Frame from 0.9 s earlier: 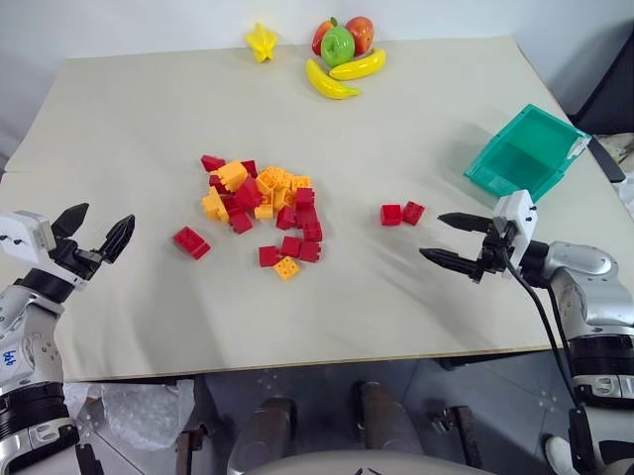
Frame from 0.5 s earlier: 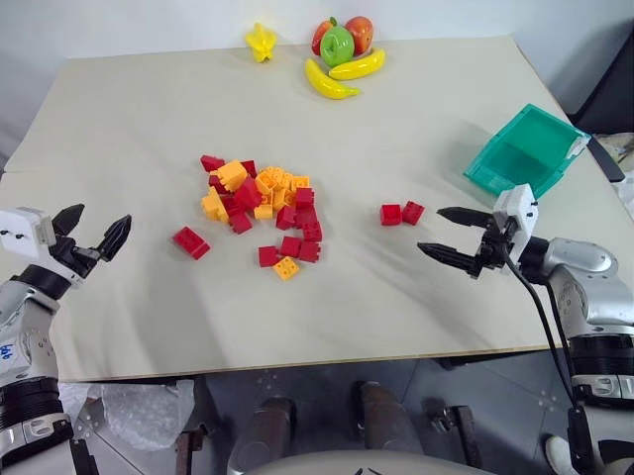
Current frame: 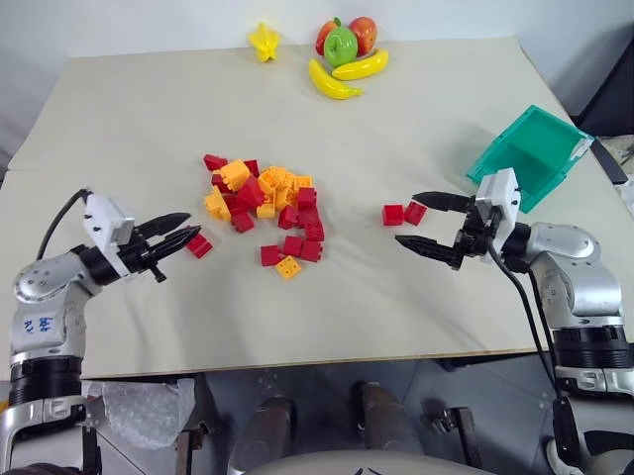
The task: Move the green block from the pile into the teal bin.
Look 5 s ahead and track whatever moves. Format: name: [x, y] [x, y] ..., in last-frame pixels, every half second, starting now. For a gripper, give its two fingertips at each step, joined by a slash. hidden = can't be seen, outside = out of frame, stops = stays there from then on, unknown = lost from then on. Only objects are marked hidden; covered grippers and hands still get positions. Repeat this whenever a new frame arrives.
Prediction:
green block: hidden [238, 180] [245, 179] [243, 180] [243, 180] [243, 180] [243, 180] [240, 180] [236, 176] [241, 177] [312, 220]
yellow block: [232, 175] [229, 157] [232, 154] [227, 155] [226, 155] [226, 155] [226, 155] [223, 155] [218, 157] [223, 155] [229, 155]
red block: [248, 193] [247, 190] [252, 187] [264, 211] [265, 217] [264, 218] [266, 218] [263, 219] [258, 221] [262, 219] hidden
red block: [248, 169] [248, 167] [254, 165] [250, 166] [249, 166] [249, 166] [249, 166] [249, 166] [242, 158] [248, 156] [254, 156]
left gripper: [190, 215]/[200, 228] [203, 167]/[209, 172] [234, 169]/[238, 174] [252, 196]/[256, 202] [207, 187]/[222, 195] [148, 194]/[180, 209] [202, 171]/[232, 192] [227, 169]/[255, 185] [226, 170]/[240, 182] [230, 172]/[240, 184] [294, 197]/[303, 222]
right gripper: [412, 197]/[394, 237] [404, 197]/[383, 237] [405, 198]/[381, 237] [406, 194]/[382, 233] [406, 189]/[383, 229] [405, 183]/[384, 224] [405, 190]/[382, 230] [414, 201]/[386, 239] [415, 193]/[387, 231] [415, 191]/[388, 228] [444, 202]/[417, 240]

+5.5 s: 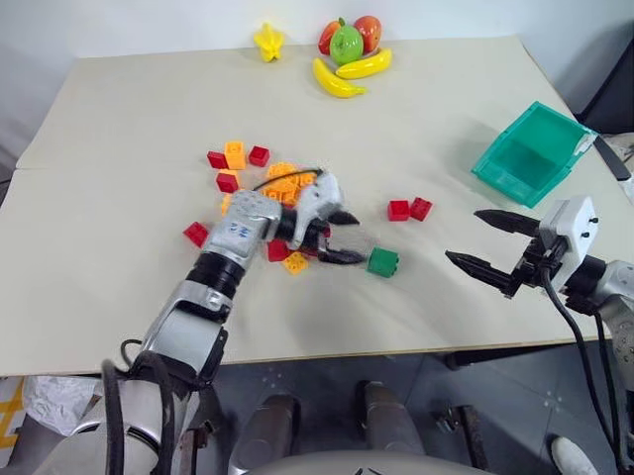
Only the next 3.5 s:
green block: [383, 262] [383, 262] [383, 262] [382, 251] [472, 189] hidden hidden [518, 142]
yellow block: [236, 154] [236, 154] [236, 154] [236, 154] [241, 153] [229, 155] [218, 157] [213, 157]
red block: hidden hidden [274, 216] [274, 216] [277, 216] [269, 218] [260, 220] [257, 221]
red block: [260, 155] [260, 155] [260, 155] [260, 155] [265, 155] [254, 156] [243, 157] [239, 157]
left gripper: [359, 222]/[366, 259] [282, 200]/[295, 242] [228, 211]/[243, 257] [217, 220]/[234, 264] [245, 194]/[266, 238] [245, 182]/[268, 223] [245, 169]/[270, 208] [224, 178]/[251, 214]
right gripper: [474, 213]/[445, 252] [456, 225]/[433, 265] [417, 238]/[400, 276] [392, 241]/[379, 261] [481, 184]/[465, 200] [473, 174]/[449, 197] [465, 164]/[434, 195] [442, 174]/[415, 214]

